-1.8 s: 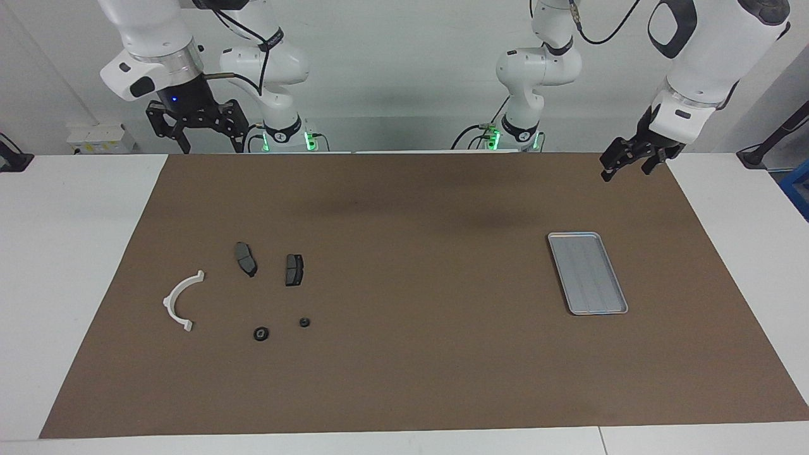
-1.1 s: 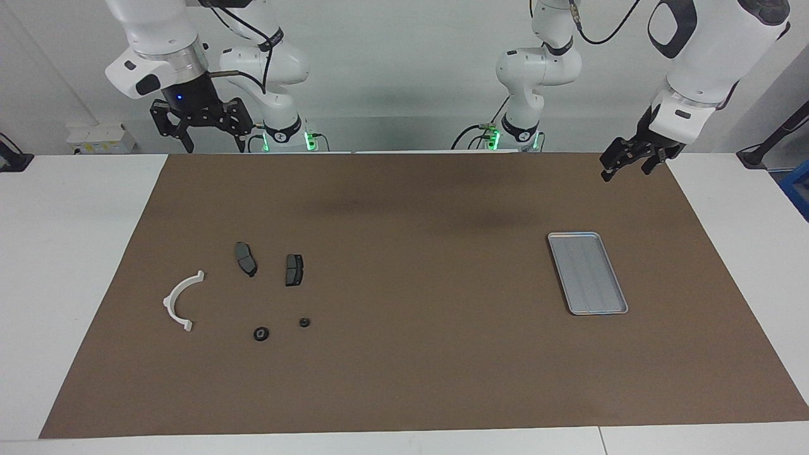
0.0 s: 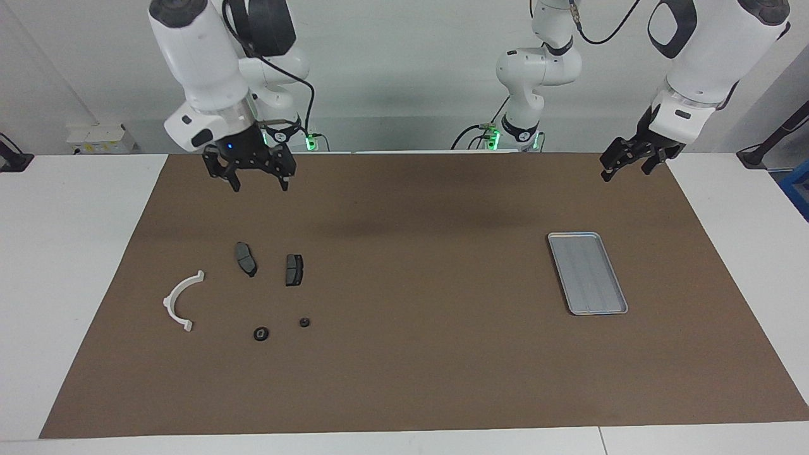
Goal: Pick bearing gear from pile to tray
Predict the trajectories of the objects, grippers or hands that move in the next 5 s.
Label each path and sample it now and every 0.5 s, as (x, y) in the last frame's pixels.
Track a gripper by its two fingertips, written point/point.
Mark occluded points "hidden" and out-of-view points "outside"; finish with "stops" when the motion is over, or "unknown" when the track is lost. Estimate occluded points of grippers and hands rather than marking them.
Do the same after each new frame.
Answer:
small black bearing gear: (305, 322) (305, 322) (305, 322) (305, 322) (305, 322) (305, 322) (305, 322) (306, 321) hidden (451, 240) (461, 263)
robot's right gripper: (261, 225)/(302, 225) (285, 294)/(322, 296) (285, 321)/(322, 323) (285, 325)/(321, 329) (288, 324)/(321, 331) (291, 324)/(317, 331) (304, 326)/(313, 329) (300, 310)/(308, 313) (372, 256)/(381, 260) (449, 239)/(457, 243) (453, 266)/(460, 270)

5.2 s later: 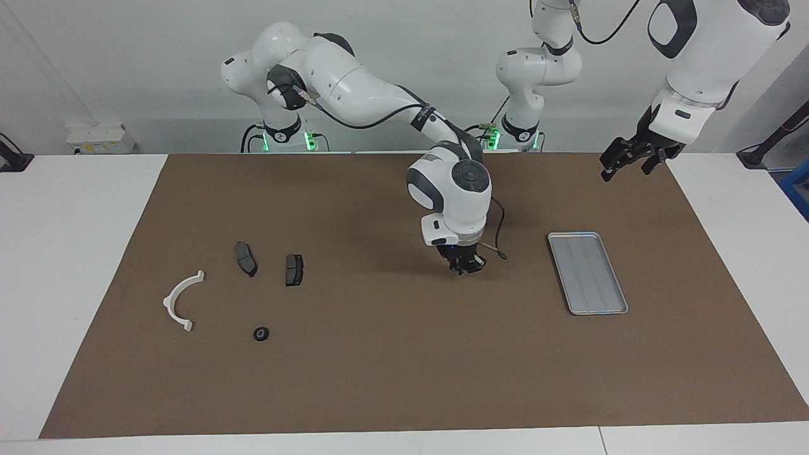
small black bearing gear: (460, 270) (460, 272) (460, 272) (460, 272) (460, 272) (460, 272) (460, 272) (460, 272) (468, 268) (551, 243) (581, 243)
large black bearing gear: (260, 334) (260, 334) (260, 334) (260, 334) (260, 334) (260, 334) (260, 334) (260, 334) (260, 332) (261, 313) (370, 249)
robot's left gripper: (608, 177)/(645, 171) (608, 177)/(645, 171) (608, 177)/(645, 170) (601, 177)/(639, 171) (501, 235)/(536, 227) (457, 279)/(487, 268) (451, 280)/(476, 270) (453, 279)/(471, 272) (465, 273)/(473, 270) (555, 245)/(563, 244) (581, 246)/(589, 245)
robot's right gripper: (453, 269)/(461, 273) (439, 262)/(465, 278) (366, 268)/(401, 284) (267, 299)/(307, 306) (243, 330)/(281, 335) (244, 339)/(282, 343) (242, 330)/(279, 335) (239, 331)/(266, 336) (248, 333)/(261, 335) (248, 311)/(263, 313) (365, 241)/(378, 247)

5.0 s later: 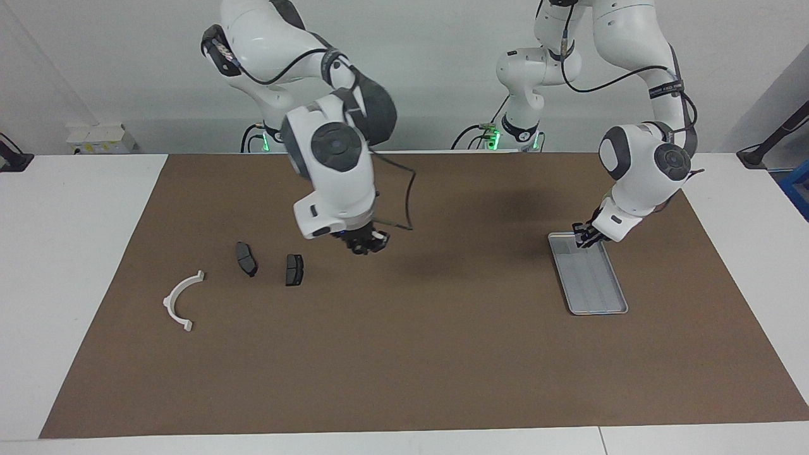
large black bearing gear: (363, 249) (435, 249) (453, 263) (454, 272) (454, 274) (454, 274) (454, 274) (454, 274) (456, 275) (471, 278) (584, 282)
robot's left gripper: (580, 245)/(588, 245) (576, 246)/(584, 246) (570, 247)/(584, 246) (559, 250)/(591, 245) (544, 253)/(575, 247) (513, 259)/(544, 250) (449, 285)/(478, 272) (444, 286)/(473, 274) (444, 283)/(465, 275) (474, 283)/(484, 278) (584, 286)/(596, 283)
robot's right gripper: (349, 246)/(363, 252) (434, 236)/(446, 242) (444, 260)/(455, 267) (448, 270)/(459, 276) (432, 265)/(457, 279) (386, 269)/(419, 286) (336, 278)/(372, 292) (296, 284)/(335, 292) (232, 260)/(276, 260) (200, 193)/(247, 192) (181, 165)/(230, 163)

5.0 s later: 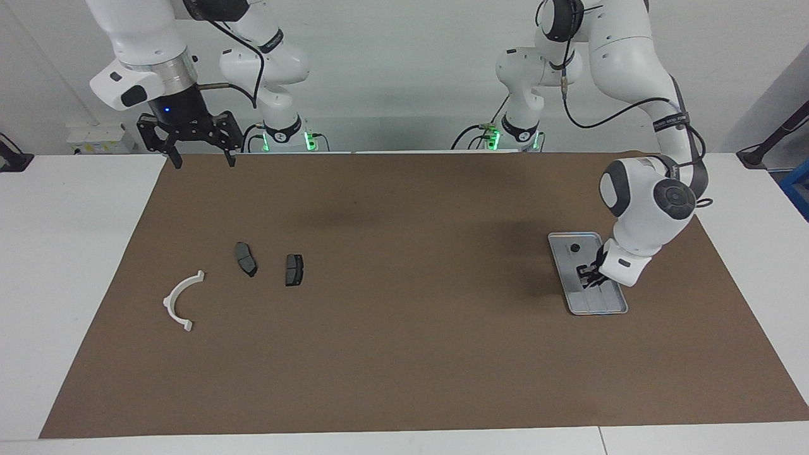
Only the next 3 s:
robot's left gripper: (586, 285)/(598, 283) (590, 287)/(601, 285) (586, 288)/(598, 286) (589, 273)/(621, 268) (603, 213)/(637, 209) (601, 205)/(635, 200) (605, 203)/(640, 198)

